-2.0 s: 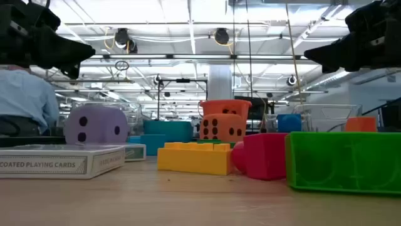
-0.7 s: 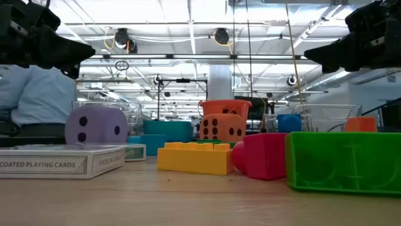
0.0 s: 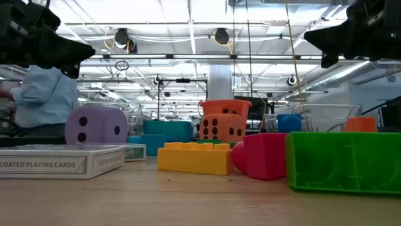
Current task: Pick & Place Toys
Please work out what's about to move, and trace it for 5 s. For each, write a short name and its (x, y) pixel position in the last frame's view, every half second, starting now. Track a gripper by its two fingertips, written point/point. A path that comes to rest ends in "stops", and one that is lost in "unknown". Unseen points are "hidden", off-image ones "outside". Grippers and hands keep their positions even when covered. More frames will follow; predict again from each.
robot's left gripper: (96, 53)/(93, 50) (100, 56)/(97, 53) (103, 42)/(101, 40) outside outside outside outside outside outside outside outside
robot's right gripper: (304, 24)/(304, 24) outside outside outside outside stops

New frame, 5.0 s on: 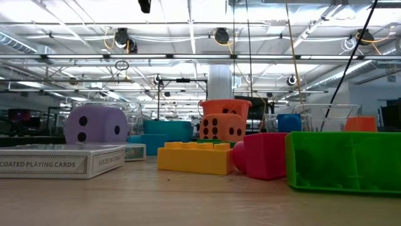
robot's left gripper: outside outside outside (124, 12)/outside (119, 25)/(97, 9) (124, 35)/(107, 18) (123, 37)/(110, 17) (126, 50)/(105, 39) (132, 74)/(106, 71) (115, 104)/(86, 102) (123, 109)/(97, 108)
robot's right gripper: outside outside outside outside (229, 4)/(229, 23) (233, 9)/(231, 26) (234, 10)/(231, 26) (232, 14)/(231, 28) (235, 32)/(235, 45) (238, 47)/(239, 59) (237, 47)/(239, 59)

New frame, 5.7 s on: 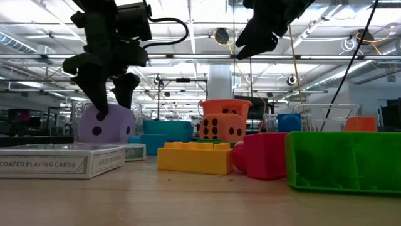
robot's left gripper: (120, 119)/(99, 116) (117, 117)/(105, 114) (128, 102)/(120, 93) (124, 100)/(114, 88) (128, 98)/(118, 88) (125, 107)/(117, 100) (125, 117)/(117, 113) (122, 108)/(115, 102) (123, 108)/(113, 100) (124, 111)/(115, 101) (122, 121)/(111, 112)

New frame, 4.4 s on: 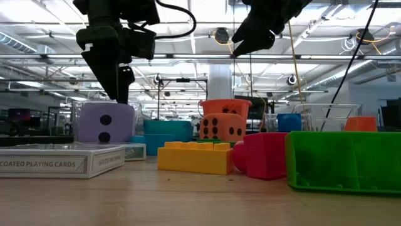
purple foam die: (107, 123) (107, 123) (108, 123) (108, 123) (108, 123) (108, 123) (108, 123) (107, 123) (103, 123) (95, 123) (91, 123)
white playing card box: (60, 161) (60, 161) (60, 161) (60, 161) (60, 161) (59, 161) (58, 162) (56, 162) (55, 163) (51, 164) (48, 166)
robot's left gripper: (124, 110)/(115, 99) (122, 119)/(112, 110) (121, 125)/(109, 117) (120, 124)/(111, 119) (119, 124)/(110, 118) (118, 126)/(108, 114) (115, 124)/(109, 114) (109, 119)/(105, 114) (103, 109)/(101, 106) (99, 104)/(99, 104) (107, 90)/(106, 89)

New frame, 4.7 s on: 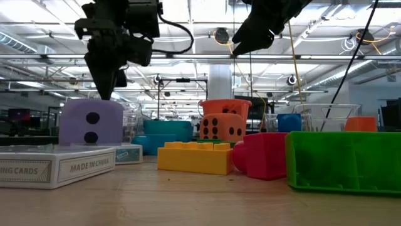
robot's left gripper: (103, 100)/(103, 99) (109, 85)/(108, 82) (92, 90)/(89, 77) (66, 84)/(61, 70) (60, 82)/(49, 67) (91, 85)/(83, 66) (98, 93)/(92, 79) (97, 105)/(94, 95) (93, 113)/(88, 104) (107, 111)/(104, 110) (93, 121)/(90, 127)

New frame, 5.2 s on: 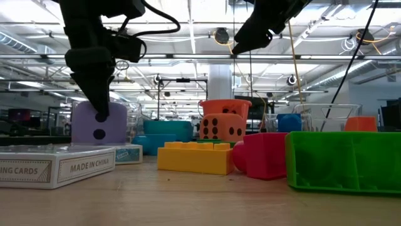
purple foam die: (99, 123) (100, 122) (101, 122) (102, 121) (104, 118) (108, 109) (113, 96) (119, 86) (119, 102) (118, 118) (119, 121)
robot's left gripper: (95, 121)/(93, 128) (94, 122)/(94, 127) (99, 116)/(98, 120) (101, 116)/(100, 118) (105, 108)/(106, 108) (112, 90)/(114, 88) (129, 54)/(131, 52) (123, 60)/(125, 59) (123, 92)/(125, 93) (123, 107)/(125, 108) (126, 106)/(128, 107)
robot's right gripper: (236, 42)/(235, 54) (235, 42)/(235, 54) (235, 42)/(235, 54) (235, 42)/(235, 54) (235, 42)/(235, 54) (235, 42)/(235, 54) (235, 41)/(234, 54) (229, 39)/(231, 53) stops

